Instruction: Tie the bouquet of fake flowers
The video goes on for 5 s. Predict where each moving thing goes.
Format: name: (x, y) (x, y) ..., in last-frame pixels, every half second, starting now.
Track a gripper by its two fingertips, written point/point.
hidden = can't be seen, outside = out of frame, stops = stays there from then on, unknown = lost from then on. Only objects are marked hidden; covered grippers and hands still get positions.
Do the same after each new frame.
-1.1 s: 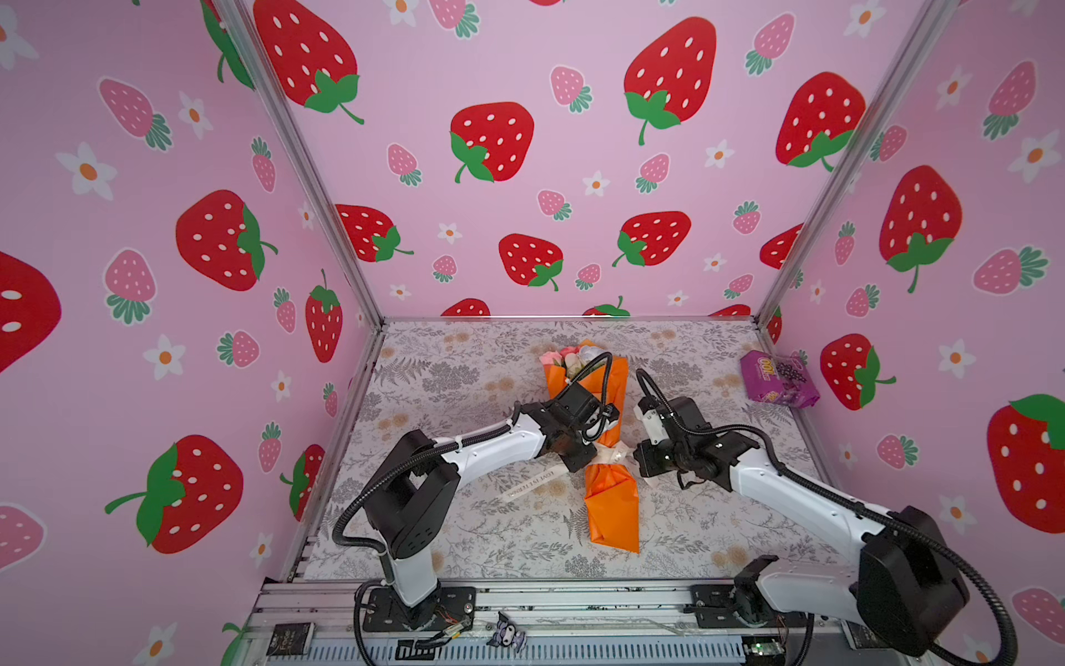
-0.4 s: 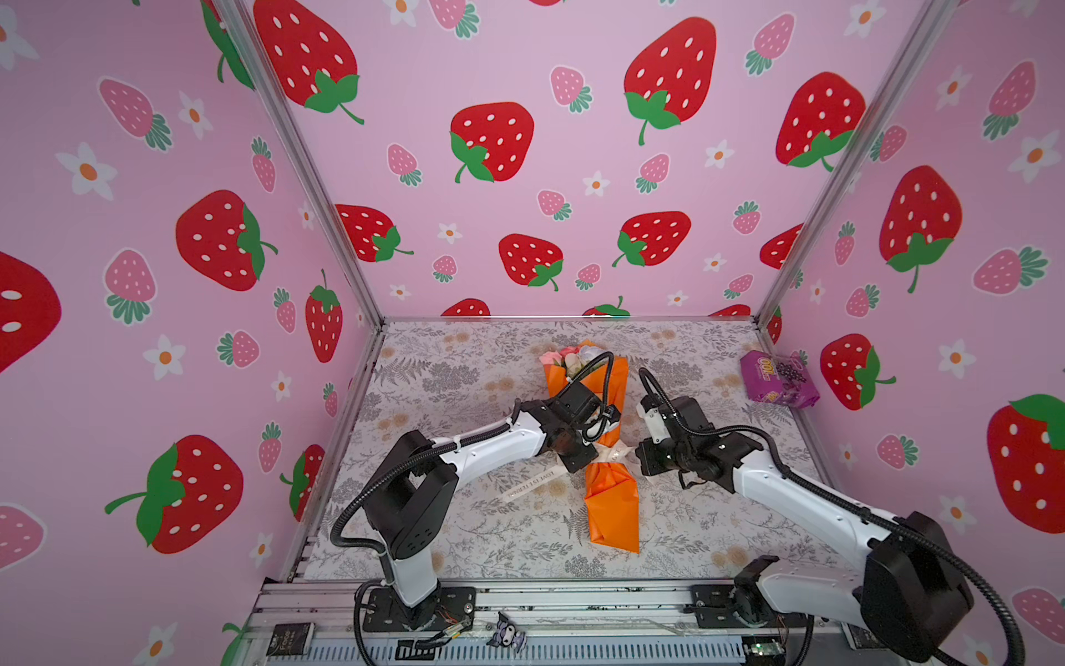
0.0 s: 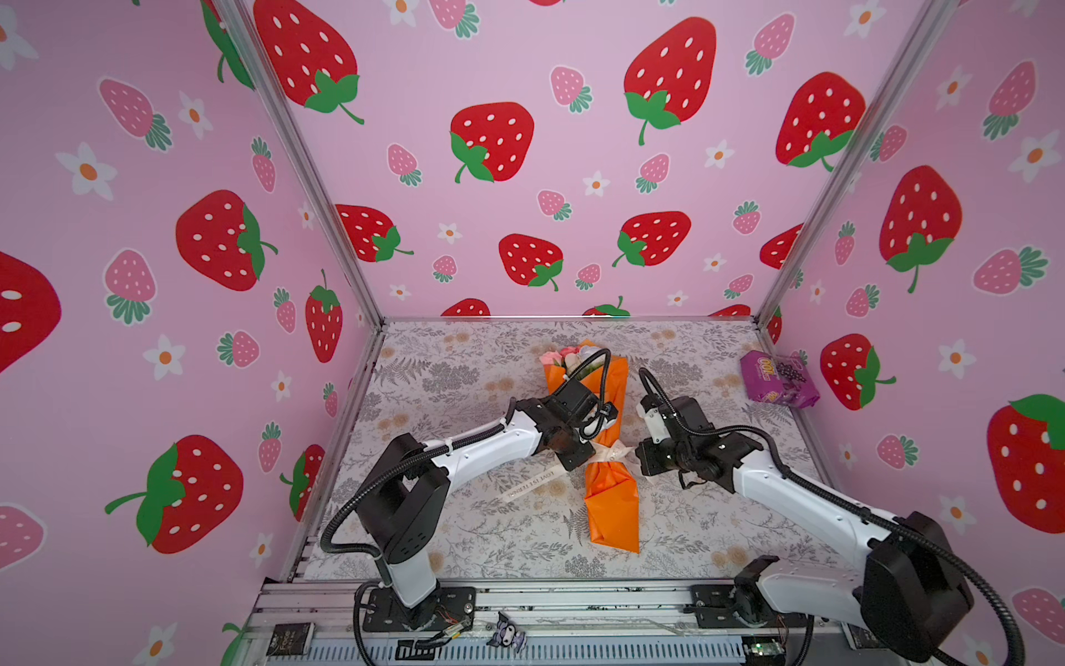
left gripper: (597, 448)/(591, 455) (606, 453)/(599, 460) (594, 446)/(589, 451) (586, 445)/(582, 449) (577, 450)/(573, 453) (570, 454)/(567, 457) (562, 451)/(559, 454) (554, 449)/(551, 453) (546, 448)/(543, 451) stops
right gripper: (634, 450)/(637, 456) (634, 450)/(637, 456) (634, 450)/(637, 456) (635, 448)/(637, 455) (638, 441)/(640, 447) (642, 435)/(643, 440) (645, 435)/(647, 440) (649, 437)/(651, 442) stops

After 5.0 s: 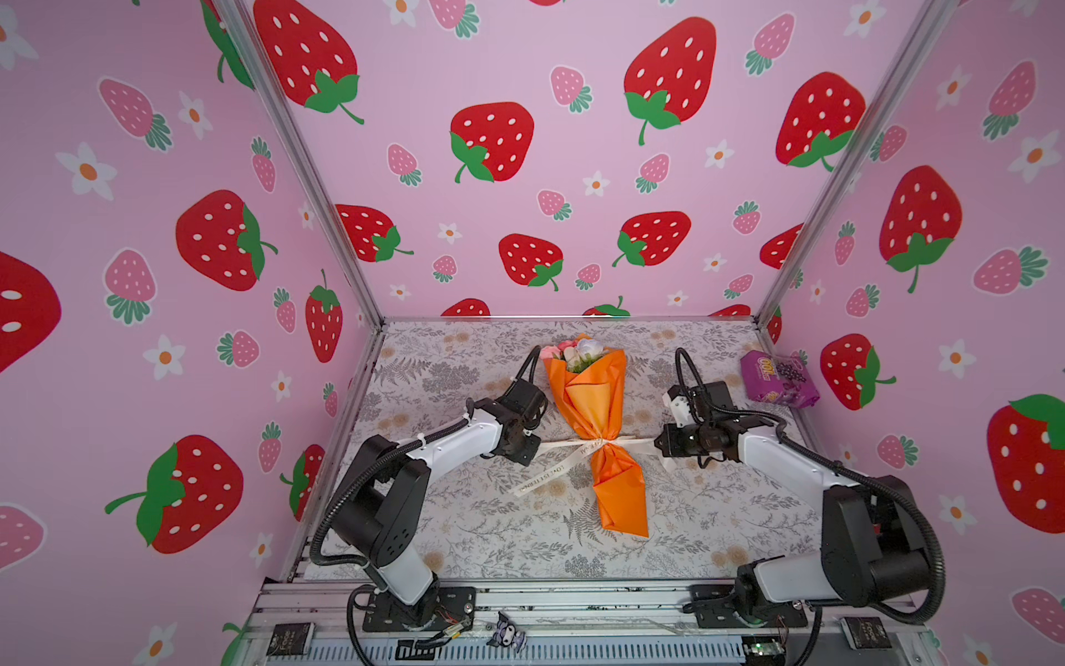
orange-wrapped flower bouquet: (599, 428) (599, 428) (599, 428) (599, 428) (601, 420) (605, 414) (611, 411) stops
cream ribbon: (584, 453) (584, 453) (589, 456) (587, 456) (578, 448) (578, 441) (589, 438) (600, 434) stops
left gripper: (541, 443)/(538, 446) (539, 443)/(536, 446) (541, 416)/(539, 438) (584, 430)/(579, 440) (583, 417)/(577, 426) (573, 408)/(567, 419) (553, 396)/(550, 412) (533, 384)/(533, 406) (464, 395)/(468, 418) (466, 410)/(468, 435) (464, 410)/(466, 436)
right gripper: (654, 438)/(656, 445) (652, 440)/(654, 445) (651, 413)/(671, 436) (617, 440)/(622, 450) (605, 436)/(609, 445) (617, 428)/(619, 438) (658, 414)/(655, 431) (699, 401)/(692, 424) (701, 406)/(696, 431) (709, 398)/(701, 426) (712, 400)/(702, 428)

